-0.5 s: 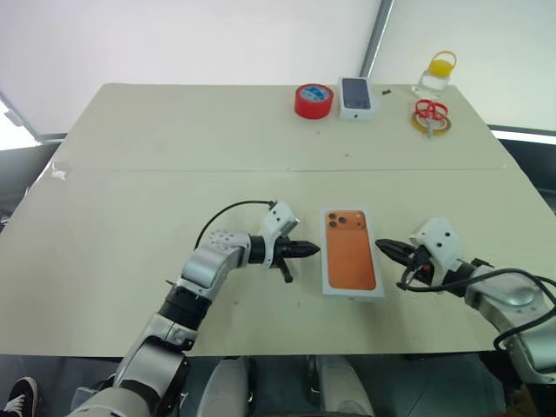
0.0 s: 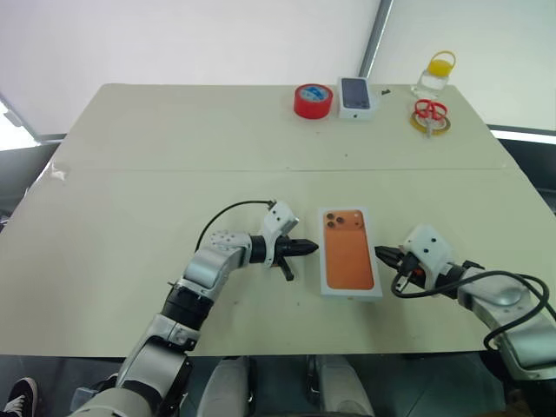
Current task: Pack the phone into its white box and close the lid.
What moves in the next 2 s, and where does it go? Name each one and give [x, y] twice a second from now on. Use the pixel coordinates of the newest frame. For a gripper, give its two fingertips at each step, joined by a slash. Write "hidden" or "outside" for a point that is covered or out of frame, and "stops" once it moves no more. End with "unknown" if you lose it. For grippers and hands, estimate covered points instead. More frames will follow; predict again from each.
left gripper: [318, 248]/[318, 246] [317, 242]/[317, 240] [319, 228]/[319, 226] [341, 242]/[339, 237] [290, 206]/[269, 182]
right gripper: [375, 252]/[374, 248] [366, 251]/[365, 248] [360, 257]/[361, 255] [358, 253]/[359, 251] [346, 239]/[367, 208]

